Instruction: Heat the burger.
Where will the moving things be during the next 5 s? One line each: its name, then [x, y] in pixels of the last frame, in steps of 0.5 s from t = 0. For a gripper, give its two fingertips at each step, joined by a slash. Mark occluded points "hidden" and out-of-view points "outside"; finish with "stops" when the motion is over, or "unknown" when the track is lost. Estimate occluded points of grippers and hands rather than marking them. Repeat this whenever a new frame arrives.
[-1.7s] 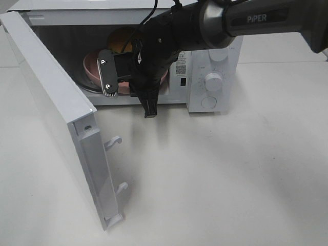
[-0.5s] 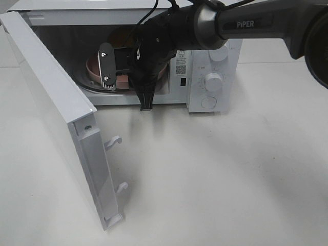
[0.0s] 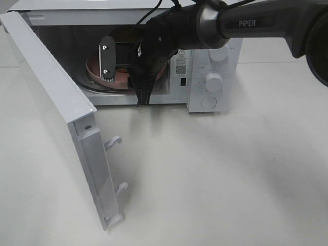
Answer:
right gripper: [133, 63]/[130, 85] [138, 61]/[135, 90] [143, 60]/[140, 95] [151, 61]/[147, 101] [177, 69]/[169, 114] [242, 80]/[221, 134] [306, 85]/[270, 148] outside outside outside outside

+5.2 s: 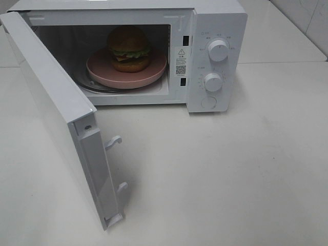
white microwave door: [60, 112] [60, 112] [60, 112] [60, 112] [60, 112] [60, 112] [60, 112] [60, 112] [60, 112] [67, 108] [93, 89]
left gripper: outside outside outside outside outside outside outside outside [1, 80]/[2, 84] [29, 87]/[31, 90] [59, 80]/[62, 83]

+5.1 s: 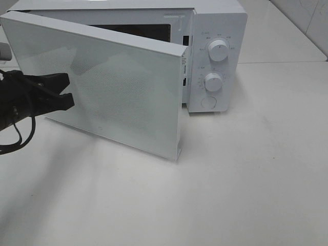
white microwave door: [99, 85] [103, 69] [104, 66] stops
left gripper: [65, 77]/[68, 80] [96, 67]/[99, 70] [118, 64]/[122, 66] [136, 69]/[140, 71] [153, 75]/[157, 76] [157, 86]/[164, 88] [109, 112]/[119, 114] outside outside outside outside

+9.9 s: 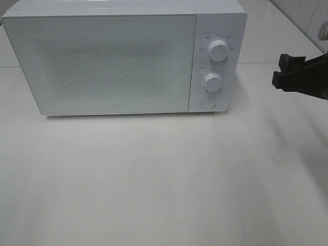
right gripper: [283, 58]/[325, 60] [248, 77]/[293, 78] [215, 89]/[260, 89] [199, 92]/[242, 92] [199, 75]/[237, 75] [193, 78]/[231, 78] [192, 81]/[229, 82] [202, 82]/[222, 82] [204, 82]/[221, 82] [205, 79]/[220, 85] [210, 75]/[215, 89]

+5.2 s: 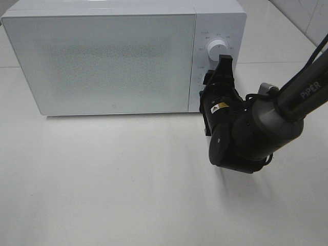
right gripper: [213, 73]/[212, 91] [215, 73]/[211, 91] [212, 70]/[209, 93] [203, 60]/[205, 105] [207, 73]/[221, 107] [226, 83]/[241, 95] [249, 84]/[260, 83] outside outside outside outside

